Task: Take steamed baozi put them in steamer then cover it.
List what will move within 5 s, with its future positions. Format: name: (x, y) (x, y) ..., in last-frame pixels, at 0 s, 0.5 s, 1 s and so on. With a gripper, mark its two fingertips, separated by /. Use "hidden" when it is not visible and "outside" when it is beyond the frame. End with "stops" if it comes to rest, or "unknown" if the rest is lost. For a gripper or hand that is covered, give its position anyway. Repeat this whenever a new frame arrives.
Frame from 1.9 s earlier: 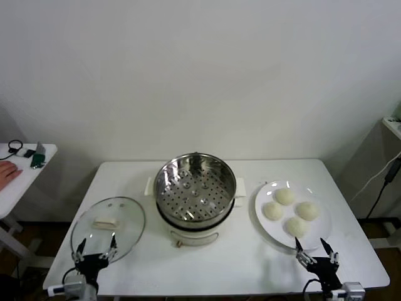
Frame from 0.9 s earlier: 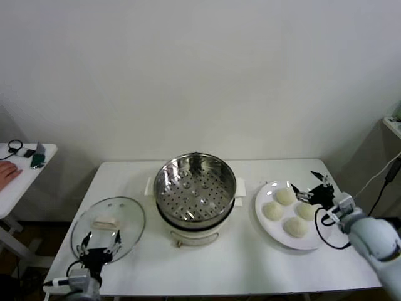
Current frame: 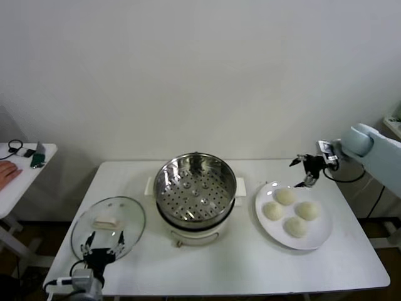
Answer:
white baozi: (284, 196) (284, 196) (284, 196) (284, 196) (282, 194) (277, 178) (250, 155) (217, 155) (207, 166) (197, 177) (197, 177)
robot's left gripper: (96, 230)/(123, 229) (90, 234)/(117, 232) (90, 234)/(117, 233) (87, 234)/(115, 232) (87, 234)/(114, 232) (86, 234)/(114, 233) (85, 232)/(113, 231) (82, 232)/(111, 230) (79, 231)/(108, 229) (80, 230)/(108, 228) (82, 228)/(110, 226)
robot's right gripper: (295, 172)/(302, 192) (296, 180)/(305, 198) (291, 185)/(297, 204) (288, 185)/(292, 203) (287, 188)/(290, 202) (283, 171)/(288, 184) (238, 139)/(252, 150) (201, 160)/(217, 166) (192, 172)/(208, 175) (194, 158)/(216, 165) (259, 142)/(275, 160)

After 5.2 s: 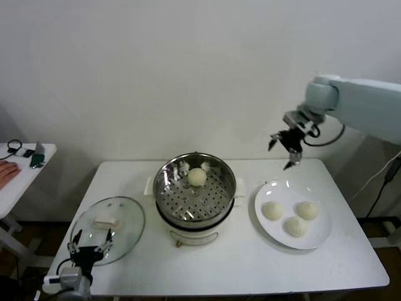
white baozi: (273, 211) (273, 211) (272, 211) (271, 210) (262, 182) (242, 156) (191, 168) (177, 187) (177, 191) stops
robot's left gripper: (82, 228)/(110, 227) (77, 232)/(106, 230) (73, 234)/(102, 232) (73, 233)/(102, 230) (71, 231)/(101, 228) (75, 226)/(104, 224) (71, 227)/(101, 224) (73, 227)/(102, 225) (72, 226)/(102, 223) (72, 224)/(102, 222) (69, 228)/(99, 225)
robot's right gripper: (278, 159)/(291, 180) (280, 193)/(288, 214) (275, 199)/(280, 219) (274, 204)/(278, 218) (277, 181)/(282, 195) (228, 140)/(233, 155) (183, 162)/(189, 177) (176, 183)/(182, 198) (186, 166)/(195, 187) (266, 161)/(276, 182) (300, 199)/(311, 222)

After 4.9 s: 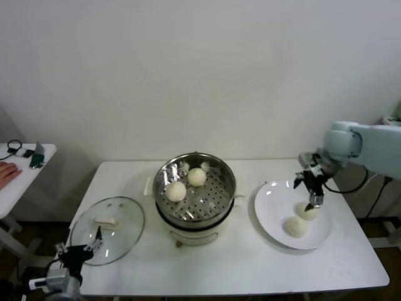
white baozi: (296, 226) (296, 226) (295, 226) (287, 208) (273, 177) (229, 171) (202, 192) (198, 202) (195, 209) stops
robot's left gripper: (70, 227)/(100, 224) (65, 230)/(96, 227) (64, 230)/(95, 226) (64, 229)/(95, 226) (62, 228)/(93, 225) (60, 227)/(91, 224) (54, 228)/(86, 225) (55, 228)/(88, 225) (56, 227)/(88, 224) (57, 226)/(89, 223) (55, 231)/(87, 228)
robot's right gripper: (299, 193)/(309, 215) (298, 212)/(307, 235) (298, 216)/(307, 237) (296, 215)/(302, 230) (277, 174)/(287, 189) (219, 161)/(236, 172) (193, 196)/(211, 202) (187, 203)/(209, 210) (214, 165)/(236, 178) (287, 158)/(302, 179) (312, 186)/(323, 207)

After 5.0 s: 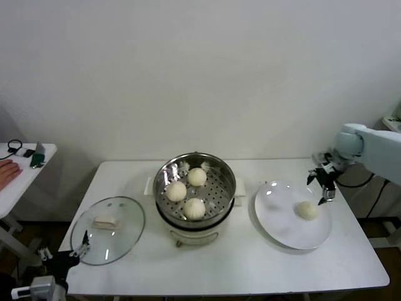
white baozi: (307, 211) (307, 211) (307, 210) (289, 175) (244, 154) (215, 179) (215, 187) stops
robot's left gripper: (55, 231)/(87, 228) (54, 233)/(86, 230) (53, 232)/(85, 229) (56, 227)/(88, 224) (59, 223)/(91, 221) (58, 221)/(90, 218) (58, 221)/(90, 218) (57, 219)/(89, 216) (61, 215)/(92, 213) (72, 208)/(103, 209) (77, 208)/(108, 210)
robot's right gripper: (312, 186)/(323, 207) (311, 199)/(319, 219) (310, 202)/(316, 217) (293, 162)/(299, 177) (241, 144)/(248, 161) (216, 174)/(223, 190) (217, 180)/(223, 198) (220, 160)/(226, 182) (215, 117)/(207, 139) (263, 123)/(244, 136) (295, 173)/(273, 180)

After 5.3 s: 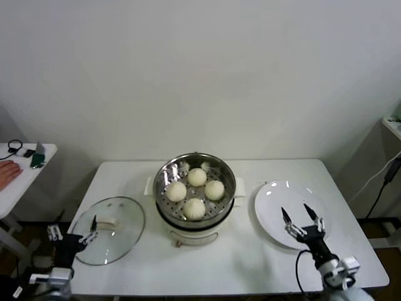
glass lid with white handle: (108, 231) (108, 231) (108, 231) (108, 231) (107, 230) (104, 228) (95, 209) (118, 192) (164, 186) (198, 186) (197, 186)
robot's left gripper: (67, 208)/(98, 213) (60, 211)/(85, 220) (84, 218)/(99, 229) (95, 210)/(105, 222) (99, 208)/(105, 216) (102, 213)/(103, 214) (87, 196)/(88, 197) (94, 165)/(95, 166) (150, 164)/(152, 166) (190, 163)/(191, 165) (194, 163)/(194, 164)
robot's right gripper: (302, 205)/(279, 209) (306, 230)/(283, 231) (306, 238)/(282, 237) (306, 244)/(282, 242) (307, 247)/(283, 245) (308, 247)/(284, 245) (311, 247)/(286, 246) (312, 247)/(286, 245) (313, 246)/(288, 245) stops

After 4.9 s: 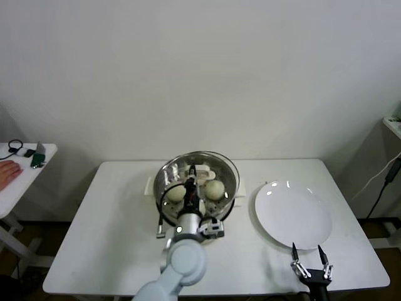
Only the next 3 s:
robot's left gripper: (194, 162)/(195, 164) (191, 164)/(191, 165) (190, 164)/(191, 165) (191, 165)/(191, 167) (189, 162)/(191, 171) (183, 158)/(192, 177) (152, 160)/(176, 176)

